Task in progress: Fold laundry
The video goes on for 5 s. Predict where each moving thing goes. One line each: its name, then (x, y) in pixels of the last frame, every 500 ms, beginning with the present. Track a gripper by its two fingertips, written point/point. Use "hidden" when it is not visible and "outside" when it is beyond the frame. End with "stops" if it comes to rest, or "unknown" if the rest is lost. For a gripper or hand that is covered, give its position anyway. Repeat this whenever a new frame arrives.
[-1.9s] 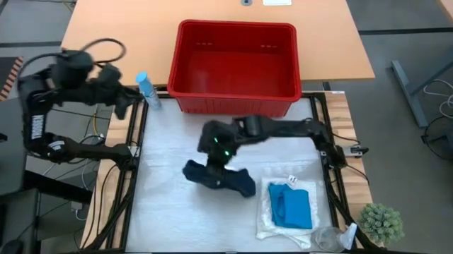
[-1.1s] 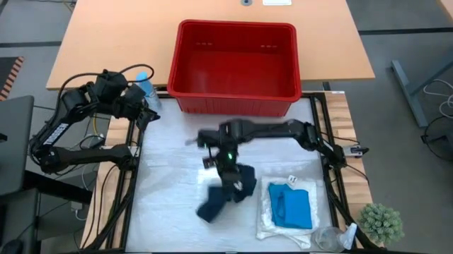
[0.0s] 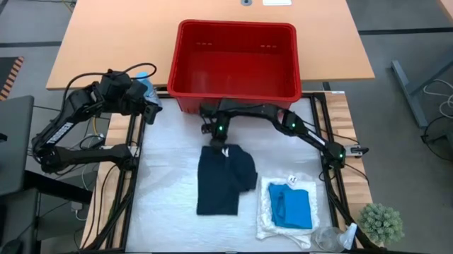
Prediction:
red plastic bin: (235, 67) (236, 61) (237, 58) (237, 57) (238, 55) (238, 53) stops
robot's left gripper: (159, 106)/(162, 109) (167, 107)/(171, 110) (190, 116)/(192, 120) (202, 124)/(204, 129) (205, 127)/(207, 132) (204, 120)/(205, 125) (198, 124)/(199, 128) (204, 134)/(209, 139) (203, 136)/(209, 142) (203, 143)/(208, 148) (203, 142)/(208, 147)
robot's right gripper: (215, 152)/(215, 152) (212, 139)/(214, 136) (218, 127)/(220, 124) (242, 114)/(245, 108) (249, 104)/(253, 98) (252, 100)/(256, 93) (264, 120)/(269, 116) (245, 141)/(251, 136) (237, 146)/(244, 140) (236, 145)/(243, 140) (239, 143)/(240, 142)

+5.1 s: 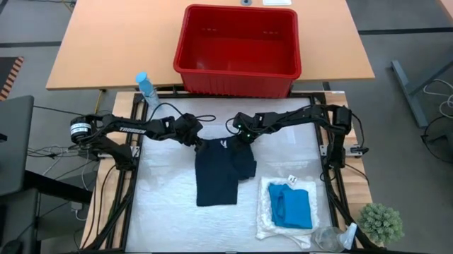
navy blue shorts: (222, 169) (221, 164) (223, 160) (225, 159) (224, 162) (224, 161) (224, 160) (223, 159) (222, 157) (220, 154) (220, 152)
robot's left gripper: (203, 141)/(208, 147) (202, 138)/(208, 144) (205, 143)/(210, 147) (212, 149)/(215, 151) (211, 146)/(212, 146) (219, 146)/(219, 146) (223, 143)/(223, 143) (223, 135)/(223, 135) (222, 132)/(222, 132) (210, 134)/(210, 134) (201, 141)/(201, 141)
robot's right gripper: (238, 142)/(239, 141) (232, 136)/(233, 135) (228, 131)/(229, 130) (227, 130)/(229, 129) (231, 131)/(232, 131) (231, 132)/(232, 131) (230, 133)/(231, 133) (228, 132)/(229, 131) (225, 128)/(226, 127) (219, 128)/(221, 128) (220, 124)/(222, 124)

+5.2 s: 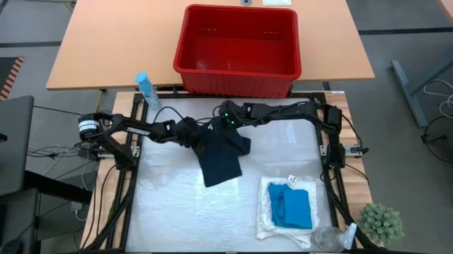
navy blue shorts: (220, 152) (222, 157) (224, 159) (223, 164) stops
robot's left gripper: (204, 145)/(204, 145) (209, 151)/(209, 151) (209, 153)/(209, 153) (204, 150)/(204, 150) (195, 144)/(195, 144) (191, 132)/(191, 132) (206, 141)/(206, 141) (202, 142)/(202, 142) (207, 124)/(207, 124) (214, 135)/(214, 138) (212, 144)/(213, 147)
robot's right gripper: (220, 124)/(221, 123) (218, 126)/(219, 126) (214, 137)/(215, 136) (209, 151)/(211, 147) (207, 154)/(210, 146) (211, 160)/(212, 152) (222, 140)/(226, 133) (232, 143)/(235, 135) (256, 157)/(258, 149) (266, 161)/(269, 153) (265, 166)/(268, 158)

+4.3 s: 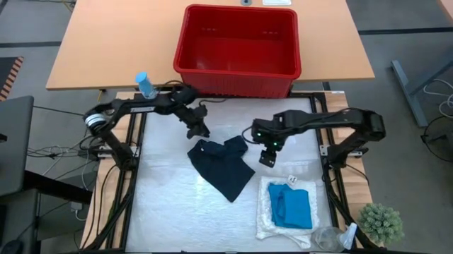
navy blue shorts: (222, 166) (222, 166) (222, 166) (218, 167) (212, 168) (210, 167) (210, 167) (210, 167) (210, 167) (210, 165) (211, 162)
robot's left gripper: (210, 133)/(210, 136) (214, 140)/(214, 143) (213, 149)/(213, 152) (213, 153)/(213, 153) (204, 150)/(204, 150) (201, 147)/(201, 147) (201, 146)/(201, 146) (201, 145)/(201, 146) (202, 145)/(202, 145) (202, 145)/(202, 145) (203, 140)/(203, 140)
robot's right gripper: (263, 160)/(266, 152) (267, 165)/(270, 156) (261, 165)/(264, 157) (254, 158)/(258, 150) (242, 149)/(245, 141) (235, 152)/(236, 143) (234, 152)/(233, 143) (233, 152)/(232, 145) (231, 152)/(231, 146) (233, 155)/(232, 151) (236, 145)/(236, 144)

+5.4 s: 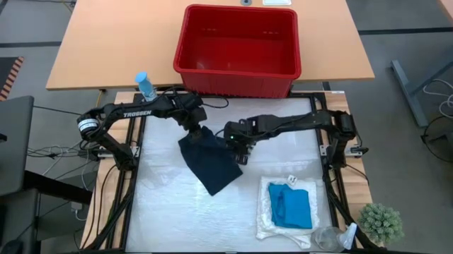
robot's left gripper: (203, 133)/(203, 133) (202, 132)/(203, 132) (202, 132)/(202, 132) (203, 132)/(203, 132) (203, 131)/(203, 131) (202, 132)/(202, 132) (203, 133)/(203, 133) (203, 136)/(203, 136) (195, 132)/(194, 134) (185, 136)/(185, 138) (183, 141)/(182, 146)
robot's right gripper: (234, 148)/(234, 147) (222, 163)/(222, 163) (211, 175)/(211, 174) (206, 175)/(205, 170) (206, 178)/(205, 172) (210, 176)/(210, 171) (213, 175)/(213, 174) (221, 177)/(221, 176) stops

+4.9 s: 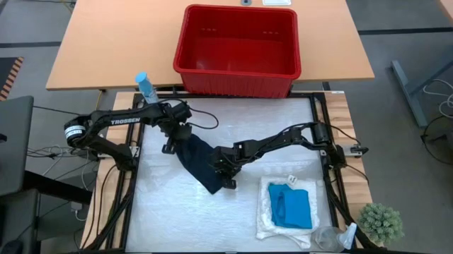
robot's left gripper: (183, 141)/(182, 145) (177, 137)/(175, 145) (186, 128)/(187, 136) (185, 140)/(185, 140) (184, 140)/(184, 140) (194, 131)/(194, 131) (194, 141)/(194, 141) (192, 139)/(192, 139) (194, 130)/(194, 130) (189, 143)/(189, 143) (185, 142)/(185, 142)
robot's right gripper: (222, 177)/(222, 176) (222, 177)/(222, 176) (222, 177)/(222, 176) (222, 177)/(222, 176) (223, 177)/(223, 176) (224, 177)/(224, 177) (226, 178)/(226, 177) stops

